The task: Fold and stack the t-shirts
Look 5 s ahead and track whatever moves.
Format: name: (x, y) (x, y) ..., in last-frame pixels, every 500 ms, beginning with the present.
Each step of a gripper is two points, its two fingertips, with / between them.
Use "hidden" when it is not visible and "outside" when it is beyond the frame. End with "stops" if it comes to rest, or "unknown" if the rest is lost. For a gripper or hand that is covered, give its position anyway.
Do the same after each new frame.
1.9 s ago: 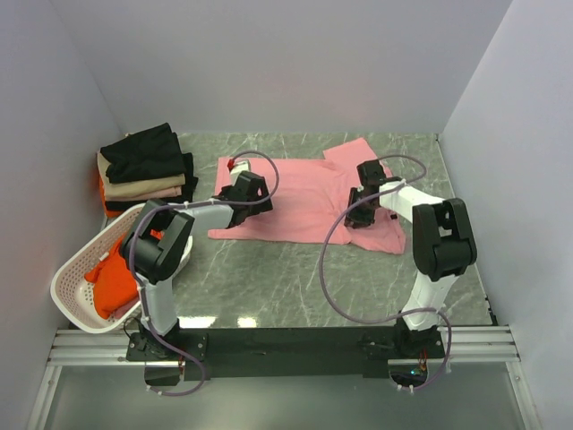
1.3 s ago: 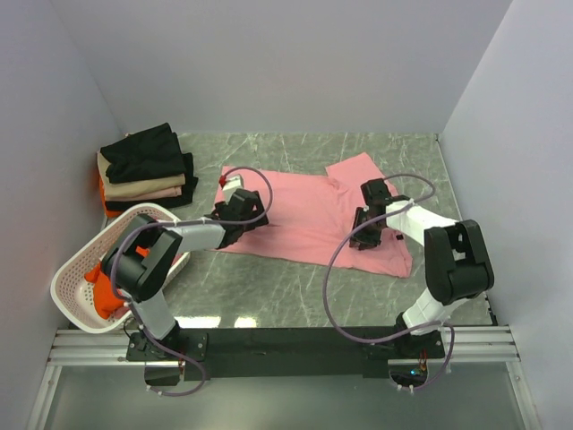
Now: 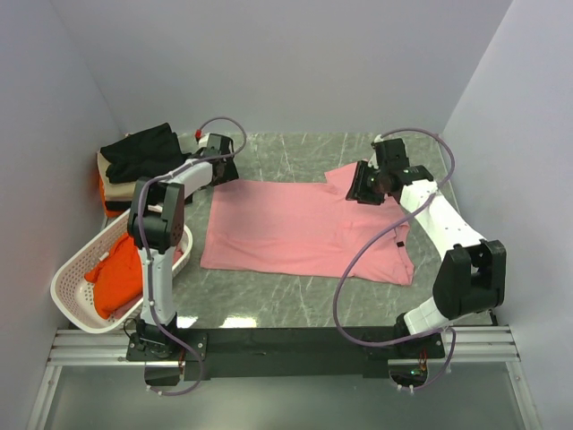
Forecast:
robot's left gripper: (207, 184)/(229, 177) (211, 181)/(224, 176) (217, 179)/(220, 178) (218, 179)/(218, 179) (218, 179)/(218, 179) (218, 179)/(218, 179) (218, 180)/(218, 180) (218, 180)/(218, 180) (218, 180)/(218, 180) (218, 180)/(218, 180) (215, 176)/(215, 176)
robot's right gripper: (347, 197)/(358, 200) (345, 199)/(356, 201) (346, 185)/(357, 187) (359, 153)/(369, 156) (362, 158)/(373, 160) (362, 158)/(376, 161) (367, 161)/(375, 163) (364, 161)/(373, 163) (360, 162)/(366, 163) (363, 165)/(363, 165) (370, 162)/(370, 162)

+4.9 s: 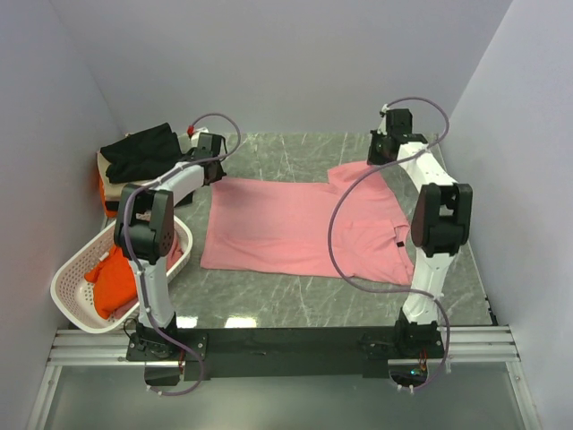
pink t-shirt: (309, 227) (309, 231) (308, 237) (308, 244) stops
robot's left gripper: (215, 176)/(215, 176) (216, 188)/(216, 188) (217, 200)/(217, 200) (210, 211)/(210, 211) (207, 218)/(207, 218) (200, 218)/(222, 211) (239, 218)/(261, 215) (245, 223)/(267, 221) (244, 226)/(266, 223) stops
robot's right gripper: (369, 162)/(369, 162) (376, 184)/(376, 184) (384, 209)/(384, 209) (393, 221)/(393, 221) (394, 231)/(394, 231) (392, 231)/(410, 236) (367, 226)/(382, 229) (353, 224)/(365, 226) (351, 226)/(360, 228) (355, 228)/(355, 228) (355, 236)/(355, 236)

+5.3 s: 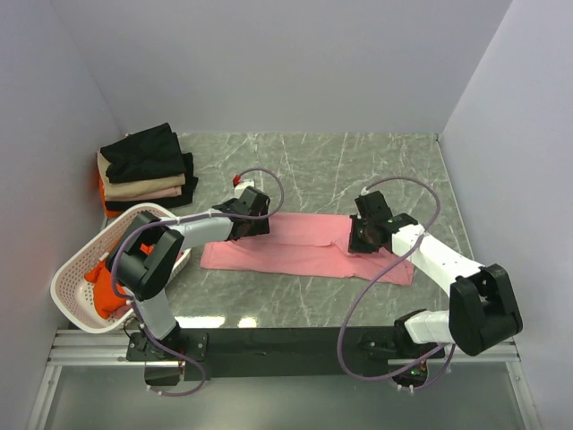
robot's left gripper: (242, 229)/(263, 226) (243, 227)/(265, 225) (244, 228)/(266, 226) (244, 230)/(266, 228) (242, 230)/(264, 229) (244, 228)/(266, 227) (242, 236)/(265, 232) (254, 258)/(275, 253) (256, 273)/(279, 268) (301, 235)/(325, 235) (310, 237)/(334, 238)
robot's right gripper: (350, 250)/(350, 250) (337, 253)/(351, 254) (359, 242)/(371, 245) (361, 252)/(373, 255) (353, 260)/(366, 263) (369, 238)/(381, 244) (366, 221)/(377, 227) (358, 189)/(367, 192) (366, 178)/(377, 182) (381, 216)/(392, 220) (371, 212)/(381, 216)

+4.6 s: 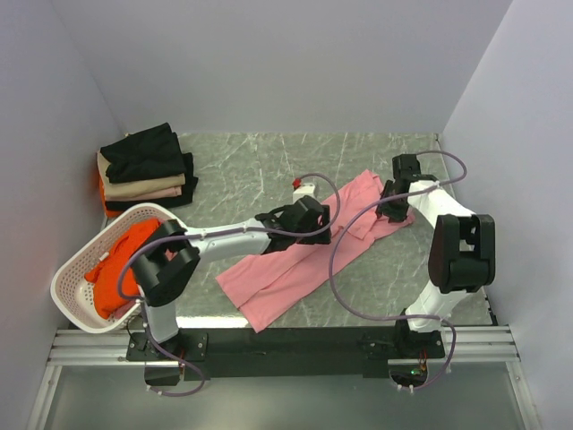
pink t-shirt: (313, 248) (313, 248) (313, 248) (313, 248) (313, 248) (315, 248) (326, 247) (336, 246) (338, 246) (336, 245) (328, 237)
robot's left gripper: (307, 233)/(330, 234) (310, 237)/(334, 239) (310, 237)/(333, 239) (309, 238)/(333, 240) (302, 241)/(326, 244) (277, 261)/(300, 264) (298, 274)/(319, 278) (332, 274)/(353, 279) (300, 246)/(323, 247) (258, 233)/(281, 229) (239, 229)/(263, 224)
robot's right gripper: (379, 216)/(389, 220) (369, 212)/(379, 217) (368, 227)/(369, 227) (368, 234)/(375, 237) (379, 230)/(389, 234) (376, 229)/(383, 232) (374, 205)/(380, 206) (361, 168)/(369, 169) (353, 193)/(362, 195) (343, 203)/(352, 205) (329, 190)/(337, 191)

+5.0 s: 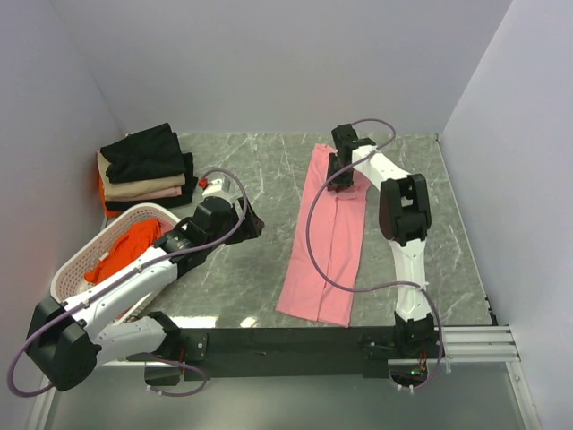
pink t-shirt: (327, 236) (320, 229) (318, 228) (318, 228) (318, 228) (318, 228) (318, 228) (318, 228) (317, 230) (316, 237) (316, 230)
robot's left gripper: (238, 229)/(262, 223) (232, 229)/(255, 223) (244, 244)/(267, 241) (268, 275)/(291, 276) (272, 293)/(296, 293) (273, 299)/(291, 297) (281, 303)/(296, 302) (287, 307)/(292, 307) (289, 309)/(289, 309) (286, 323)/(286, 323) (289, 301)/(289, 301)
robot's right gripper: (328, 189)/(336, 190) (306, 182)/(315, 183) (317, 164)/(331, 165) (343, 269)/(358, 271) (350, 290)/(364, 293) (346, 301)/(360, 304) (346, 307)/(360, 310) (346, 307)/(355, 309) (349, 308)/(349, 308) (349, 323)/(349, 323) (341, 294)/(341, 294)

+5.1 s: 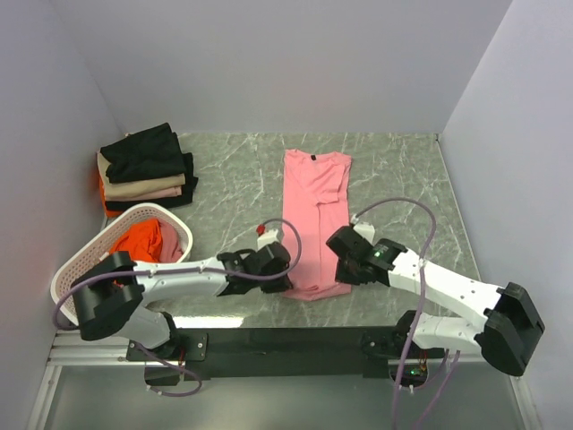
pink t-shirt: (316, 226) (316, 217) (317, 208) (317, 204) (317, 204) (317, 204) (317, 204) (317, 206) (317, 212) stops
robot's left gripper: (291, 285)/(291, 285) (295, 244)/(295, 244) (291, 217)/(291, 217) (289, 205)/(289, 205) (279, 200)/(300, 197) (297, 224)/(320, 226) (310, 241)/(332, 244) (313, 247)/(335, 250) (311, 256)/(334, 260) (299, 245)/(324, 248) (274, 262)/(300, 263)
robot's right gripper: (341, 279)/(341, 279) (340, 245)/(340, 245) (343, 215)/(343, 215) (343, 204)/(343, 204) (340, 204)/(351, 206) (331, 200)/(345, 202) (313, 214)/(325, 216) (312, 208)/(324, 209) (319, 188)/(332, 189) (339, 221)/(354, 224) (347, 254)/(362, 257)

